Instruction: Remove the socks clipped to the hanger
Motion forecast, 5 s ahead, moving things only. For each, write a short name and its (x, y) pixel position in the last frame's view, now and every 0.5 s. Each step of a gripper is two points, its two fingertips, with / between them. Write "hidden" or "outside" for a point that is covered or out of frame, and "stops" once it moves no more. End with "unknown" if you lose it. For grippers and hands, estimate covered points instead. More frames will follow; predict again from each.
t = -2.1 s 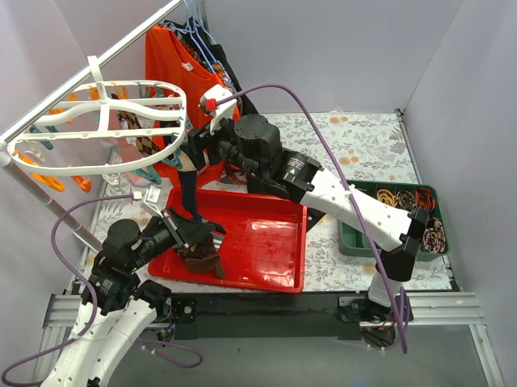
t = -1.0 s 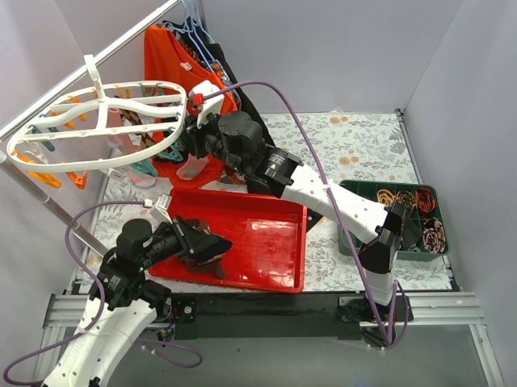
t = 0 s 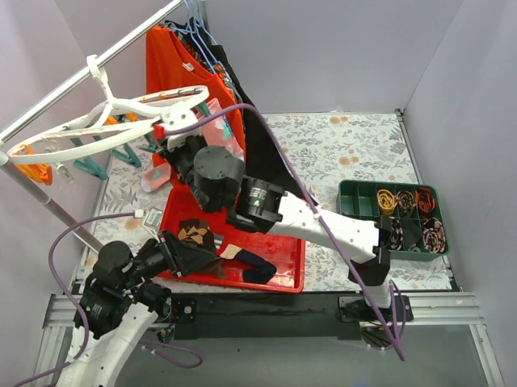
white round clip hanger: (108, 126) (102, 126) (97, 126) (96, 121) (98, 123) (98, 123) (110, 125) (104, 124) (101, 125) stops
pink sock with green patches: (222, 135) (207, 150) (208, 144) (204, 145) (205, 155) (207, 159) (207, 160) (204, 185) (205, 193) (211, 200) (217, 206)
navy sock with white lettering: hidden (187, 139) (186, 136) (185, 135) (189, 146) (191, 134) (201, 122) (206, 128) (207, 136) (206, 139) (204, 141)
brown argyle sock: hidden (170, 114) (164, 111) (162, 107) (167, 114) (167, 109) (167, 118) (174, 112) (177, 117) (176, 120) (174, 121)
pink sock with blue lettering: (153, 165) (154, 139) (146, 133) (144, 135) (145, 134) (147, 132) (155, 138) (154, 136) stops
robot's left gripper: (209, 252)/(215, 254) (194, 230)/(202, 232) (179, 191)/(191, 192) (165, 183)/(178, 181) (161, 182)/(174, 179) (165, 210)/(179, 210) (188, 236)/(199, 233) (200, 224)/(214, 218) (209, 210)/(216, 208) (220, 217)/(221, 217) (223, 220)/(224, 220)
robot's right gripper: (169, 130)/(175, 127) (159, 157)/(163, 154) (158, 165)/(182, 147) (205, 176)/(229, 155) (198, 166)/(218, 146) (199, 153)/(204, 149) (201, 155)/(201, 155) (201, 172)/(201, 172) (198, 188)/(198, 188) (200, 187)/(207, 182) (195, 139)/(209, 129)

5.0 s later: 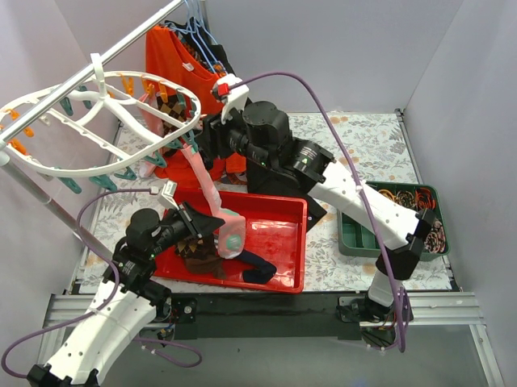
white round clip hanger: (99, 124) (99, 124) (98, 123) (96, 123) (90, 123) stops
pink sock with green patches: (217, 206) (218, 206) (220, 206) (219, 205) (217, 205) (222, 237) (221, 242) (220, 246) stops
navy sock with white lettering: (204, 141) (205, 141) hidden hidden hidden (188, 145) (189, 147) (191, 150) (197, 153) (197, 155) (196, 159)
brown argyle sock: (174, 121) (178, 129) (170, 121) (170, 129) (164, 121) (164, 123) (167, 123) (171, 124) (177, 129) stops
robot's left gripper: (223, 220)/(224, 220) (225, 217)/(226, 216) (226, 214)/(227, 214) (227, 214)/(228, 213) (227, 215)/(228, 215) (227, 234)/(227, 234) (208, 240)/(222, 231) (197, 230)/(211, 218) (201, 202)/(217, 188) (198, 175)/(222, 166) (214, 153)/(215, 152)
robot's right gripper: (195, 139)/(208, 129) (186, 139)/(202, 128) (184, 136)/(198, 129) (181, 134)/(194, 128) (185, 129)/(185, 129) (182, 134)/(182, 134) (180, 136)/(180, 136) (177, 141)/(177, 141) (176, 145)/(176, 145) (173, 149)/(173, 149) (177, 154)/(177, 154)

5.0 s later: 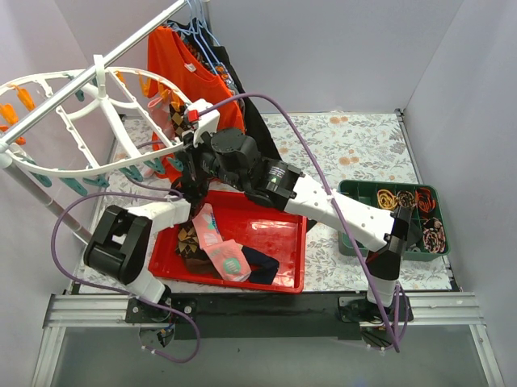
white round clip hanger: (91, 122) (102, 124) (99, 124) (98, 123) (96, 123) (96, 122) (95, 122) (95, 121) (93, 120) (92, 117) (90, 116)
navy sock with white lettering: (195, 160) (202, 165) (207, 172) (207, 182) (207, 185) (207, 186) (207, 190) (209, 209) (223, 237) (232, 244) (233, 244)
brown argyle sock: (181, 131) (184, 123) (179, 126) (187, 129) (183, 137) (186, 136) (186, 141) (193, 143) (188, 142) (193, 149) (195, 155)
pink sock with blue lettering: (159, 135) (160, 131) (159, 131) (165, 135) (164, 137) (165, 137) (164, 137) (167, 136) (166, 139) (168, 140) (170, 144)
robot's left gripper: (214, 153)/(215, 152) (220, 173)/(221, 173) (222, 191)/(223, 191) (219, 206)/(221, 206) (220, 213)/(221, 213) (221, 214)/(222, 213) (221, 215)/(222, 215) (219, 222)/(220, 222) (213, 246)/(222, 242) (202, 241)/(215, 231) (202, 209)/(217, 196)
robot's right gripper: (177, 154)/(177, 154) (178, 168)/(193, 157) (200, 156)/(216, 146) (201, 138)/(221, 126) (192, 144)/(210, 129) (186, 152)/(200, 139) (185, 148)/(196, 138) (190, 141)/(193, 139) (188, 145)/(192, 142) (184, 152)/(188, 148) (174, 160)/(179, 156)

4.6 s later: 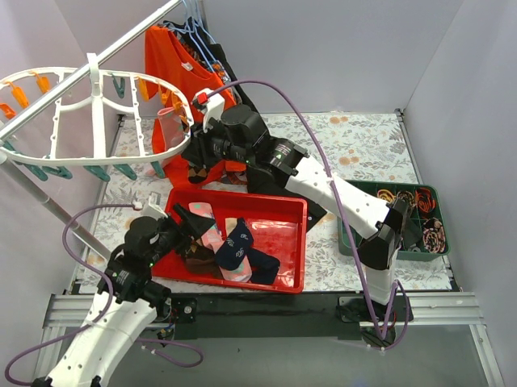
brown argyle sock: (195, 152) (195, 156) hidden hidden (210, 171) (210, 174) (210, 180) (208, 187) (207, 194) (206, 196) (205, 201)
pink sock with blue lettering: (169, 140) (171, 145) (173, 145) (177, 143) (181, 141) (182, 141) (185, 144) (187, 147) (186, 150) stops
robot's left gripper: (201, 230)/(213, 219) (201, 201)/(217, 190) (209, 171)/(219, 165) (217, 163)/(218, 162) (222, 173)/(223, 173) (225, 186)/(226, 186) (224, 199)/(225, 199) (222, 212)/(223, 211) (220, 220)/(221, 219) stops
robot's right gripper: (182, 154)/(187, 151) (173, 162)/(178, 159) (172, 163)/(177, 159) (175, 162)/(180, 159) (176, 159)/(184, 154) (177, 161)/(193, 151) (199, 160)/(217, 150) (206, 159)/(224, 149) (187, 151)/(204, 140) (184, 151)/(198, 142) (183, 149)/(195, 141)

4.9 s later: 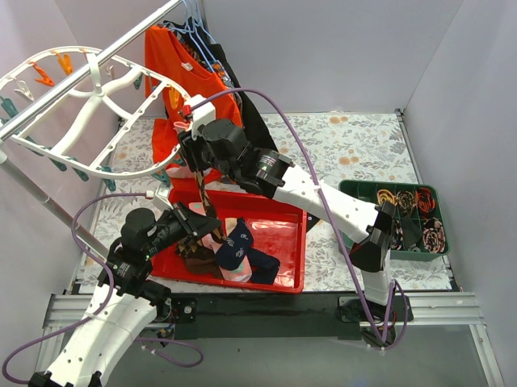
brown argyle sock: (205, 197) (206, 212) (216, 228) (234, 238) stops
robot's left gripper: (221, 222)/(221, 221) (220, 223)/(221, 222) (218, 236)/(219, 235) (210, 253)/(223, 240) (201, 223)/(213, 210) (200, 192)/(216, 179) (198, 168)/(215, 158) (201, 154)/(205, 152) (187, 164)/(201, 159) (197, 167)/(212, 167) (203, 158)/(214, 161)
robot's right gripper: (182, 151)/(195, 142) (184, 144)/(190, 140) (184, 144)/(190, 140) (184, 145)/(189, 141) (182, 146)/(188, 142) (182, 149)/(188, 146) (179, 154)/(185, 150) stops

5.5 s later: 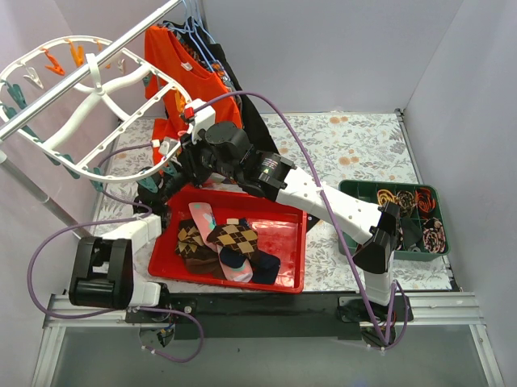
white round clip hanger: (93, 109) (93, 109) (94, 109) (97, 110) (100, 109) (106, 117) (109, 115) (107, 116) (104, 115) stops
pink sock with blue lettering: (197, 160) (197, 160) (196, 160) (200, 159) (202, 161) (207, 167) (210, 168) (211, 170) (212, 173) (214, 175) (221, 189)
robot's left gripper: (216, 163)/(217, 163) (198, 163)/(214, 163) (189, 158)/(203, 159) (207, 164)/(209, 165) (208, 168)/(209, 169) (208, 175)/(209, 175) (209, 177)/(210, 178) (211, 180)/(212, 180) (212, 182)/(213, 182) (214, 183)/(215, 183) (222, 196)/(222, 196)
robot's right gripper: (178, 157)/(184, 153) (178, 157)/(184, 154) (179, 158)/(184, 155) (181, 159)/(187, 155) (180, 161)/(190, 154) (194, 168)/(211, 156) (226, 143)/(243, 133) (209, 145)/(220, 134) (193, 139)/(200, 131) (193, 135)/(194, 134) (194, 132)/(195, 131)

